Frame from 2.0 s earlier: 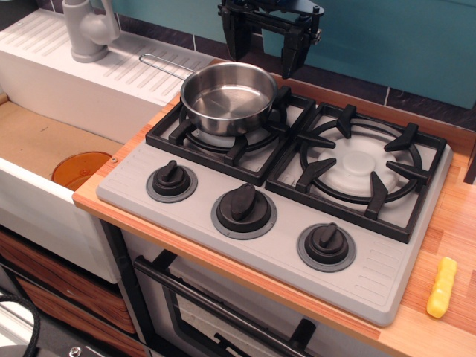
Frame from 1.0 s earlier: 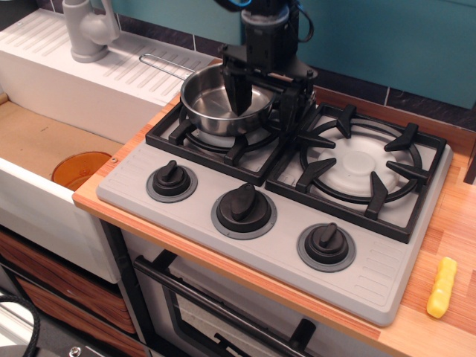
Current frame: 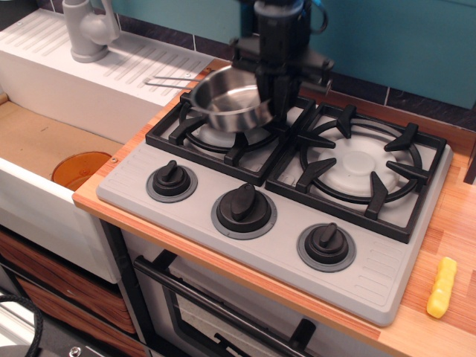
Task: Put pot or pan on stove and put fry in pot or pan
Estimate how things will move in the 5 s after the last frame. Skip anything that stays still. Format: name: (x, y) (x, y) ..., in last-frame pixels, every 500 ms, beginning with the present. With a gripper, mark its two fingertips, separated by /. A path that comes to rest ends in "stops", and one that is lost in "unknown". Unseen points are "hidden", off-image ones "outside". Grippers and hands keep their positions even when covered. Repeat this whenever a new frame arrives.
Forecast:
small steel saucepan: (233, 98) (248, 78) (284, 87) (350, 114) (373, 120) (352, 127) (344, 126) stops
black robot gripper: (270, 117)/(279, 120) (286, 94)/(295, 98) (329, 106)/(339, 109) (399, 137)/(410, 141) (415, 144)/(426, 149) (382, 129)/(410, 141) (366, 112)/(432, 134) (356, 106)/(423, 129) (345, 100)/(414, 125) (392, 177)/(468, 211) (399, 215)/(475, 245)

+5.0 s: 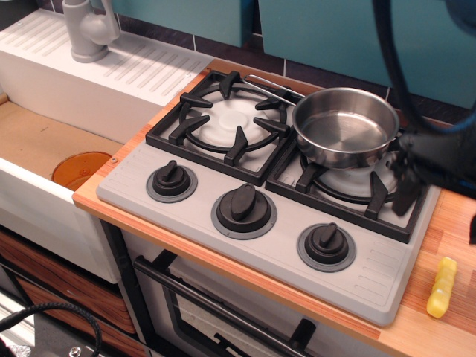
yellow toy fry: (442, 288) (442, 288) (442, 288) (442, 288) (442, 288) (442, 295) (443, 306) (431, 235) (413, 142) (352, 77) (333, 91)
black robot gripper: (399, 215)/(475, 245) (406, 246)/(475, 273) (427, 279)/(475, 297) (425, 280)/(475, 299) (418, 280)/(473, 297) (422, 289)/(468, 301) (430, 303)/(456, 312) (416, 233)/(446, 243) (399, 138)/(431, 148) (343, 74)/(368, 82) (324, 79)/(351, 85)

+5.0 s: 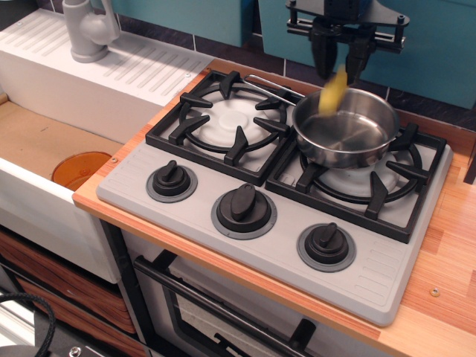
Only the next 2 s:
yellow toy fry: (333, 91) (357, 131) (361, 138) stops
black robot gripper: (324, 79)/(351, 85) (321, 86)/(378, 102) (292, 55)/(352, 71) (323, 62)/(388, 77) (379, 91)/(451, 106)

